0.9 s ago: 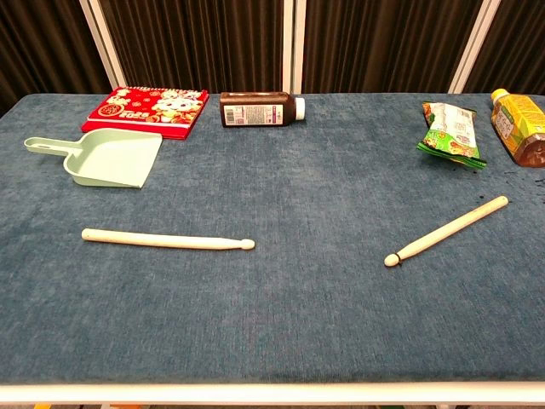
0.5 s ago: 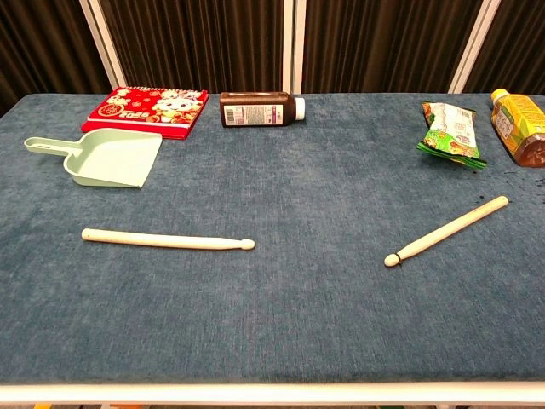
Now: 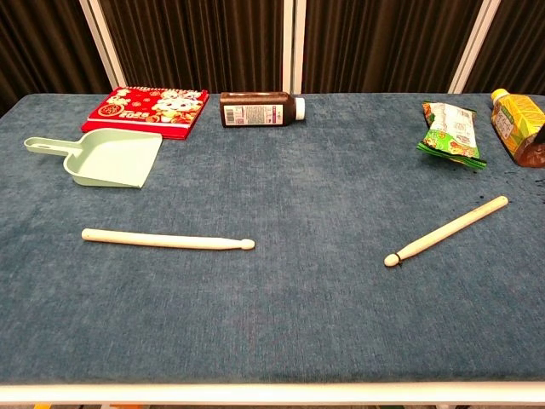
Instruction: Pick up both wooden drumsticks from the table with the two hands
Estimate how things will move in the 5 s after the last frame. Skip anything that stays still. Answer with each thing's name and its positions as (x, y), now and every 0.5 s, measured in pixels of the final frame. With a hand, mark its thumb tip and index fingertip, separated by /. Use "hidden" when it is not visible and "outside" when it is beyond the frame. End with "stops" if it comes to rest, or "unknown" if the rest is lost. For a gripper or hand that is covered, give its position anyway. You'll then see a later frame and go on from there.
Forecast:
plain wooden drumstick: (167, 240) (167, 240) (167, 240) (167, 240) (167, 240) (167, 240) (167, 240) (168, 238) (171, 232) (183, 174) (261, 74)
wooden drumstick with black band: (447, 230) (447, 230) (447, 230) (446, 229) (454, 190) (507, 63) (519, 61) (519, 79) (519, 96) (510, 114) (381, 114)
left robot hand: outside outside outside outside outside (68, 225)/(71, 196) (102, 240)/(98, 216) (117, 244)/(110, 226) (122, 242)/(111, 228) (135, 206)/(122, 196) (216, 130)/(207, 118)
right robot hand: (543, 175)/(536, 142) (512, 220)/(486, 193) (496, 218)/(480, 204) (486, 216)/(475, 208) (496, 183)/(487, 174) outside outside outside outside outside (413, 170)/(411, 153)

